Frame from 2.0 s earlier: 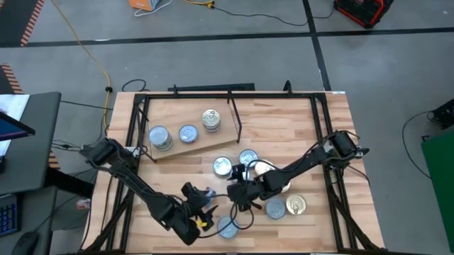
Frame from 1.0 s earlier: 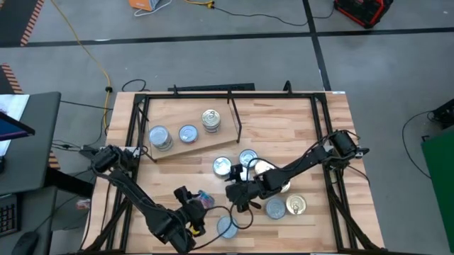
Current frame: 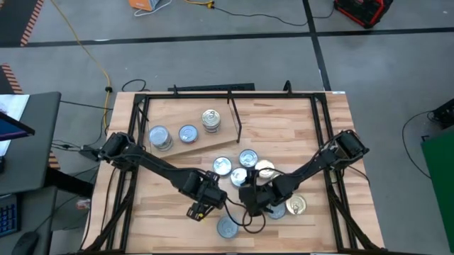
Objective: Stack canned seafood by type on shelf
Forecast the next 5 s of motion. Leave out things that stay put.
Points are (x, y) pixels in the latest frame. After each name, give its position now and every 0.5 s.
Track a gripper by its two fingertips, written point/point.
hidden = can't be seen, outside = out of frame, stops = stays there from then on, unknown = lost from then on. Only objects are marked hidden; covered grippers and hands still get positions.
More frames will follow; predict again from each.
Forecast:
purple-labelled seafood can: hidden hidden hidden hidden hidden hidden hidden (210, 132) (209, 117) stops
robot's left gripper: (211, 193)/(205, 206) (213, 188)/(210, 203) (217, 190)/(215, 205) (218, 189)/(216, 208) (215, 192)/(212, 209) (209, 195)/(207, 205) (208, 191)/(206, 200) (209, 146)/(210, 156) (211, 114)/(212, 120) (208, 106)/(208, 110) (211, 112)/(211, 114)
robot's right gripper: (242, 200)/(242, 186) (242, 200)/(242, 186) (244, 201)/(243, 187) (245, 200)/(245, 185) (246, 198)/(246, 183) (245, 197)/(246, 183) (247, 196)/(248, 181) (242, 196)/(242, 181) (243, 192)/(242, 178) (249, 162)/(249, 147) (254, 154)/(255, 139)

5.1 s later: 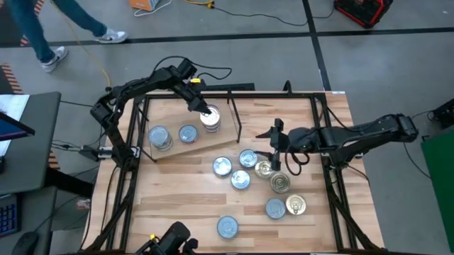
teal-labelled seafood can: (222, 167) (222, 167) (222, 167) (222, 167) (222, 167) (222, 167) (222, 167) (222, 167) (221, 168) (218, 172) (214, 183)
robot's left gripper: (211, 112)/(211, 114) (211, 112)/(212, 115) (210, 110)/(211, 116) (210, 98)/(211, 108) (212, 107)/(211, 123) (212, 152)/(211, 167) (212, 158)/(215, 171) (212, 155)/(217, 166) (214, 160)/(217, 172) (210, 164)/(213, 176) (207, 166)/(210, 178)
robot's right gripper: (254, 152)/(255, 137) (253, 151)/(255, 137) (251, 152)/(253, 138) (251, 152)/(253, 138) (252, 155)/(254, 141) (245, 164)/(246, 150) (225, 176)/(228, 162) (232, 183)/(236, 170) (241, 186)/(244, 172) (246, 186)/(250, 172) (238, 186)/(242, 172)

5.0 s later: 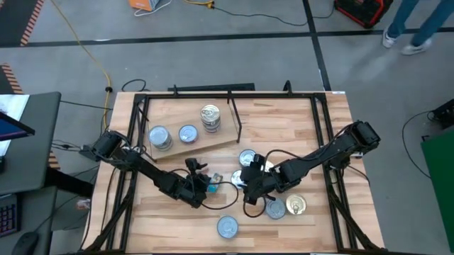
teal-labelled seafood can: (214, 183) (214, 186) (214, 185) (214, 183) (215, 180) (209, 171) (195, 151) (188, 138) (188, 133) stops
robot's left gripper: (207, 166)/(210, 178) (197, 182)/(201, 195) (206, 189)/(211, 203) (211, 177)/(219, 189) (210, 177)/(217, 188) (213, 180)/(216, 188) (193, 150)/(196, 157) (188, 134)/(188, 140) (185, 128)/(184, 134) (187, 127)/(186, 133) (186, 133)/(187, 144)

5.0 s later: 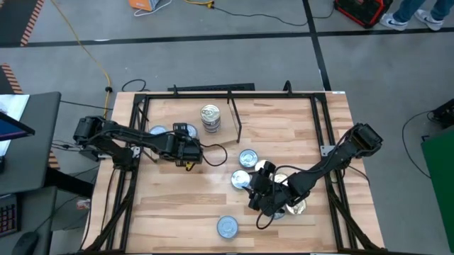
teal-labelled seafood can: (187, 133) (187, 134) (187, 135) (179, 180) (179, 180) (179, 180) (184, 182) (197, 191) (203, 195) (202, 196) (197, 191)
robot's left gripper: (186, 133)/(187, 144) (186, 129)/(187, 142) (184, 142)/(187, 156) (182, 174)/(181, 188) (175, 179)/(173, 192) (171, 183)/(169, 195) (172, 180)/(170, 190) (203, 197)/(199, 206) (195, 182)/(195, 192) (193, 184)/(194, 189) (193, 187)/(193, 187)
robot's right gripper: (243, 187)/(248, 174) (243, 187)/(248, 174) (243, 187)/(249, 174) (243, 186)/(248, 173) (243, 188)/(248, 175) (242, 189)/(247, 175) (242, 189)/(247, 176) (237, 192)/(241, 179) stops

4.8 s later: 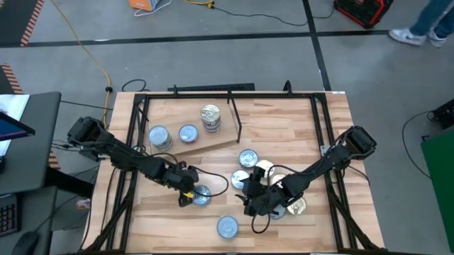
teal-labelled seafood can: (201, 196) (191, 185) (187, 176) hidden hidden hidden hidden (187, 162) (188, 145) (188, 132) (187, 131)
robot's left gripper: (194, 188)/(194, 188) (189, 182)/(189, 182) (183, 183)/(183, 183) (193, 178)/(193, 184) (192, 168)/(191, 181) (184, 166)/(179, 178) (177, 168)/(175, 173) (188, 155)/(188, 161) (189, 130)/(190, 134) (188, 128)/(189, 131) (184, 123)/(187, 129)

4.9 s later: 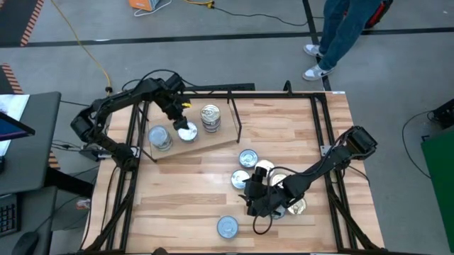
blue-labelled seafood can: (227, 227) (227, 227) (227, 227) (227, 227) (227, 227) (227, 227) (226, 226) (226, 226) (226, 226) (233, 222) (236, 219)
robot's left gripper: (186, 125)/(188, 130) (186, 118)/(190, 125) (201, 117)/(202, 129) (193, 166)/(193, 178) (202, 194)/(202, 206) (212, 198)/(212, 210) (212, 203)/(211, 215) (212, 212)/(210, 224) stops
robot's right gripper: (239, 195)/(243, 181) (239, 194)/(242, 180) (239, 187)/(242, 174) (232, 207)/(232, 193) (235, 227)/(235, 212) (238, 224)/(238, 210) (236, 211)/(239, 198) (235, 224)/(236, 209) (235, 226)/(235, 211) (237, 216)/(240, 203) (241, 211)/(245, 198)

